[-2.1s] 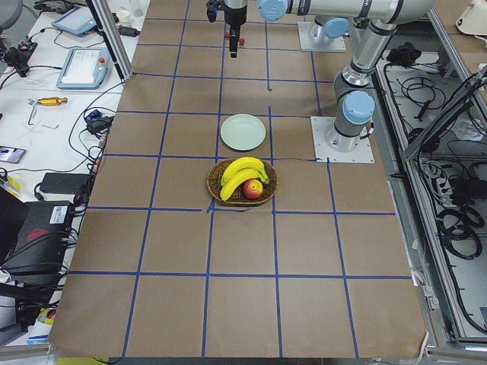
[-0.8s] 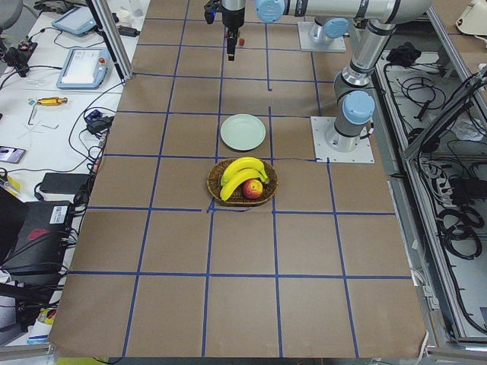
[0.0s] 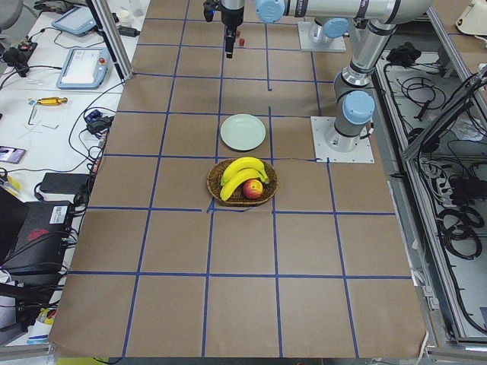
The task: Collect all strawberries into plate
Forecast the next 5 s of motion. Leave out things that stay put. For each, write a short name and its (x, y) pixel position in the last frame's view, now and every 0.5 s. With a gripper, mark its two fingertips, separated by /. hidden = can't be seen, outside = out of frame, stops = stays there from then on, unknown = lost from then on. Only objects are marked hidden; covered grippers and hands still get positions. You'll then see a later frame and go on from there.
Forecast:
red strawberry: (242, 42) (242, 42) (242, 42) (242, 42) (242, 42) hidden hidden hidden (243, 82) stops
robot's right gripper: outside (232, 0)/outside (233, 21)/(235, 12) (241, 39)/(242, 30) (241, 45)/(242, 36) (241, 46)/(242, 40) (237, 45)/(237, 41) (233, 57)/(234, 53) (242, 78)/(242, 74) (243, 86)/(244, 81) (238, 71)/(240, 61)

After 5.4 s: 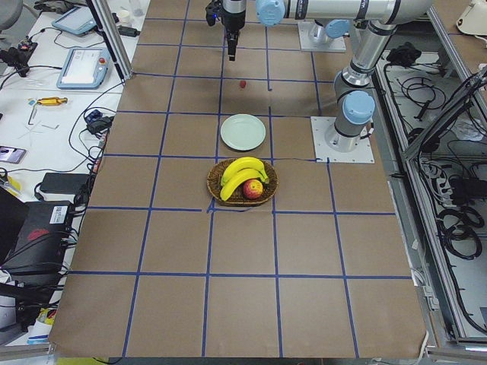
red strawberry: (228, 34) (228, 34) (228, 34) (228, 34) hidden hidden hidden (235, 83) (237, 88) (239, 92) (239, 92)
robot's right gripper: (231, 48)/(231, 38) (229, 39)/(228, 30) (230, 40)/(228, 31) (230, 41)/(229, 33) (230, 40)/(229, 36) (226, 44)/(226, 40) (228, 64)/(229, 60) (235, 84)/(236, 80) (240, 95)/(241, 90) (238, 89)/(240, 79) (231, 61)/(232, 49)

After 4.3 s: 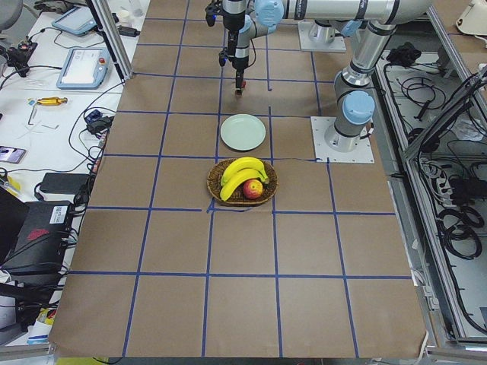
robot's right gripper: (240, 94)/(241, 86) (232, 71)/(234, 60) (232, 43)/(232, 33) (239, 35)/(238, 26) (239, 38)/(238, 31) (236, 38)/(235, 35) (228, 50)/(229, 47) (232, 75)/(233, 72) (234, 95)/(235, 92) (238, 102)/(240, 96) (236, 96)/(239, 86)

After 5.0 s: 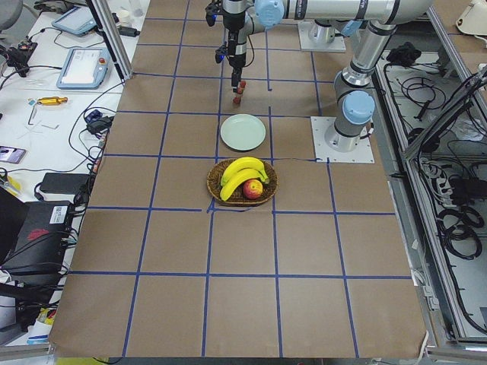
robot's left gripper: (232, 62)/(234, 46) (232, 62)/(234, 47) (234, 67)/(236, 52) (235, 69)/(237, 54) (234, 78)/(237, 64) (239, 93)/(241, 80) (237, 103)/(238, 91) (236, 106)/(237, 96) (238, 105)/(238, 100) (233, 104)/(233, 99) (233, 111)/(233, 107)
robot's right gripper: (236, 95)/(239, 86) (232, 63)/(234, 53) (233, 30)/(235, 22) outside outside outside outside outside outside outside outside

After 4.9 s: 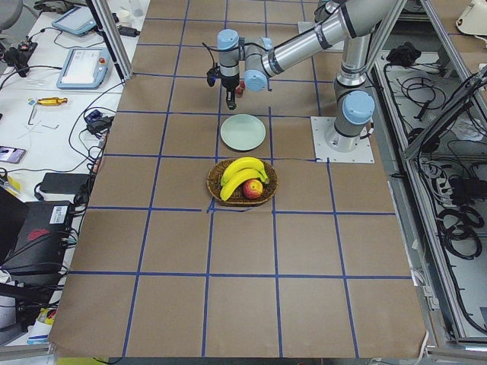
red strawberry: (239, 92) hidden hidden (239, 92) (239, 92) (239, 92) (237, 92) (235, 93) (234, 93) (238, 108) (243, 124)
red strawberry: (232, 106) (241, 116) (247, 123) (248, 124) (247, 124) (245, 122) (245, 122) (245, 122) (245, 122) hidden hidden
robot's left gripper: (232, 109)/(232, 104) (239, 118)/(241, 114) (247, 127)/(248, 122) (239, 121)/(242, 108) (232, 95)/(233, 82) (236, 94)/(236, 82) (241, 97)/(241, 86) (242, 98)/(242, 90) (238, 96)/(238, 92) (238, 108)/(239, 104) (246, 133)/(247, 129)

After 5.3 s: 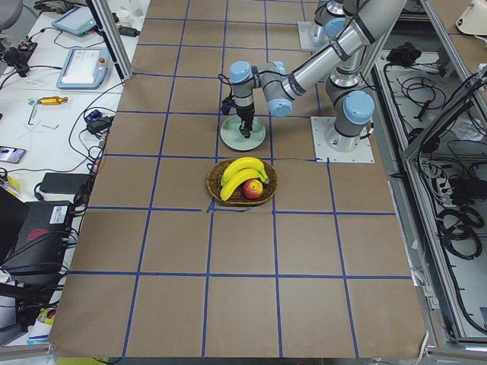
red strawberry: hidden hidden hidden (243, 84) (243, 84) (243, 84) (240, 96) (238, 108) (243, 128) (247, 140) (249, 140)
robot's left gripper: (248, 138)/(250, 133) (238, 124)/(242, 111) (237, 96)/(239, 83) (240, 91)/(240, 79) (243, 92)/(242, 81) (242, 89)/(242, 84) (237, 93)/(237, 88) (238, 115)/(239, 110) (244, 138)/(246, 132) (244, 143)/(246, 134) (227, 111)/(230, 96)

